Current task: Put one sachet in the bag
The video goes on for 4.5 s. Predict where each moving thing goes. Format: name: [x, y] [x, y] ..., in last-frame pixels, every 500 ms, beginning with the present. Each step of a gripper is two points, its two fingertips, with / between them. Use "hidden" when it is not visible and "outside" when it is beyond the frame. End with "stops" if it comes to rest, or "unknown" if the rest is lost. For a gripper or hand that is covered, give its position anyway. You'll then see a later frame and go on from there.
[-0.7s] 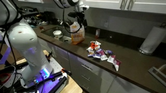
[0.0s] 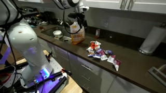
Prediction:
orange and white sachet: [91, 48] [91, 48] [91, 48] [91, 47] [90, 45] [88, 43] [85, 37] [81, 27] [78, 22] [78, 23]
robot gripper: [86, 30]/[81, 28] [88, 37]/[83, 36] [91, 43]/[86, 42] [93, 47]/[89, 46] [91, 44]/[88, 44] [89, 42]/[87, 42] [86, 36]/[84, 35] [81, 26]/[80, 26] [78, 21]/[77, 21] [78, 23]/[77, 22]

